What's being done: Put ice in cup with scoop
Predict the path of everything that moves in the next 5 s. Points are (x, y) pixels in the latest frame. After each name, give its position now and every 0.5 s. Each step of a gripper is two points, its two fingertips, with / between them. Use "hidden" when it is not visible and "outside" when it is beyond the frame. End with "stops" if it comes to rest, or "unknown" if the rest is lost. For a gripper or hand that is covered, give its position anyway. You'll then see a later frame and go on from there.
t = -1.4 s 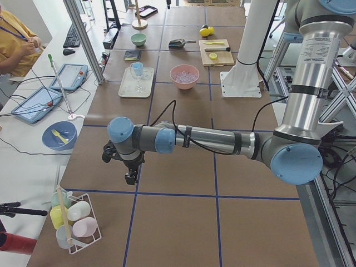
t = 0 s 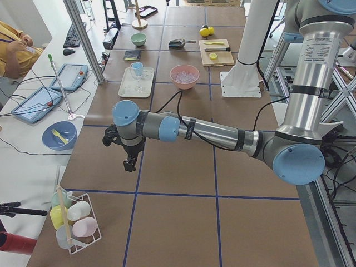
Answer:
robot's left gripper: (134, 168)/(142, 151) (134, 161)/(143, 144) (146, 124)/(159, 114) (166, 102)/(180, 99) (178, 86)/(190, 87) (177, 90)/(190, 90) (177, 91)/(190, 91) (177, 91)/(190, 91) (177, 90)/(190, 91) (177, 89)/(190, 89) (179, 87)/(192, 88)
robot's right gripper: (170, 5)/(172, 1) (170, 5)/(171, 1) (171, 9)/(171, 5) (175, 16)/(175, 12) (180, 22)/(181, 17) (183, 24)/(183, 19) (186, 31)/(186, 26) (189, 39)/(191, 34) (192, 44)/(193, 39) (193, 46)/(194, 42) (192, 45)/(192, 44)

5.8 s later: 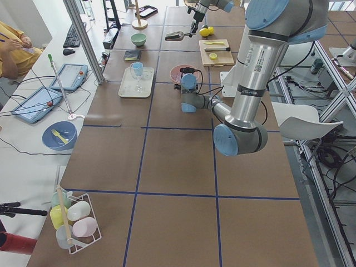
metal scoop: (176, 36) (181, 42) (181, 50) (183, 54) (185, 56) (187, 57) (188, 59) (189, 61) (191, 62) (189, 65) (187, 67)
robot's right gripper: (192, 37)/(191, 36) (196, 40)/(194, 39) (195, 43)/(193, 42) (196, 44)/(194, 43) (198, 41)/(195, 40) (197, 42)/(195, 40) (197, 42)/(194, 41) (198, 43)/(196, 43) (199, 46)/(196, 46) (196, 52)/(193, 51) (192, 56)/(190, 55)

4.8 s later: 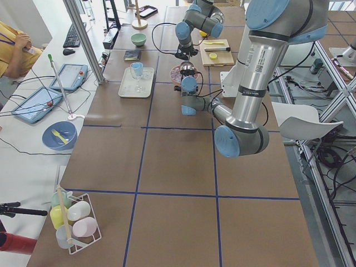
robot's left gripper: (179, 89)/(192, 90) (179, 88)/(192, 88) (180, 86)/(193, 87) (180, 85)/(193, 86) (181, 84)/(194, 85) stops
robot's right gripper: (193, 55)/(190, 54) (193, 58)/(191, 57) (194, 59)/(191, 59) (193, 57)/(191, 56) (193, 58)/(191, 57) (193, 60)/(191, 59) stops

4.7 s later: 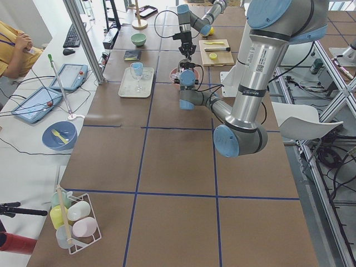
metal scoop: (183, 67) (183, 66) (180, 64) (176, 61) (166, 56) (157, 52) (152, 51) stops
robot's left gripper: (179, 82)/(192, 83) (179, 82)/(192, 83) (178, 82)/(192, 83) (176, 84)/(189, 85) (173, 88)/(187, 88) stops
robot's right gripper: (191, 60)/(189, 60) (191, 60)/(189, 60) (190, 59)/(188, 59) (185, 56)/(183, 56) (176, 52)/(174, 52) (167, 48)/(166, 48) (161, 48)/(160, 47) stops

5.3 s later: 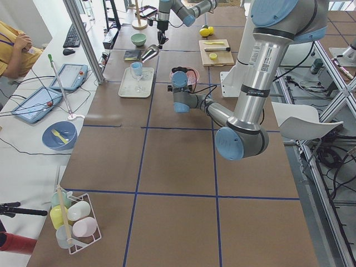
metal scoop: (151, 52) (150, 52) (153, 47) (159, 40) (166, 35) (171, 31) (173, 32) (173, 35) (174, 38) (175, 40) (176, 41)
robot's left gripper: (173, 90)/(187, 90) (173, 90)/(187, 90) (173, 90)/(187, 90) (173, 90)/(187, 90) (172, 93)/(186, 92) (172, 95)/(185, 95) (172, 98)/(186, 97) (172, 100)/(186, 100) stops
robot's right gripper: (162, 48)/(161, 47) (162, 47)/(161, 46) (163, 43)/(162, 42) (169, 35)/(169, 34) (176, 32)/(176, 31) (181, 29)/(182, 29) (182, 32)/(182, 31) (182, 36)/(183, 35) (183, 40)/(184, 39) (185, 42)/(185, 41) (185, 43)/(186, 40)

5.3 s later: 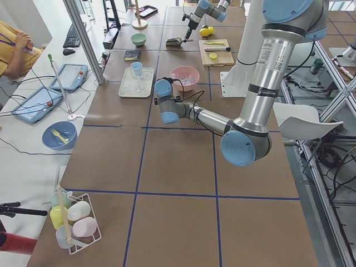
robot's left gripper: (163, 103)/(177, 102) (146, 121)/(161, 118) (138, 155)/(153, 147) (139, 184)/(151, 169) (140, 181)/(149, 163) (146, 181)/(153, 163) (147, 181)/(154, 162) (146, 181)/(153, 163) (147, 184)/(153, 165) (147, 184)/(151, 165) (145, 186)/(149, 166)
robot's right gripper: (186, 42)/(187, 38) (182, 34)/(183, 30) (173, 23)/(173, 17) (169, 12)/(168, 7) (169, 8)/(167, 4) (171, 9)/(170, 5) (171, 9)/(171, 5) (172, 9)/(171, 5) (172, 9)/(171, 5) stops

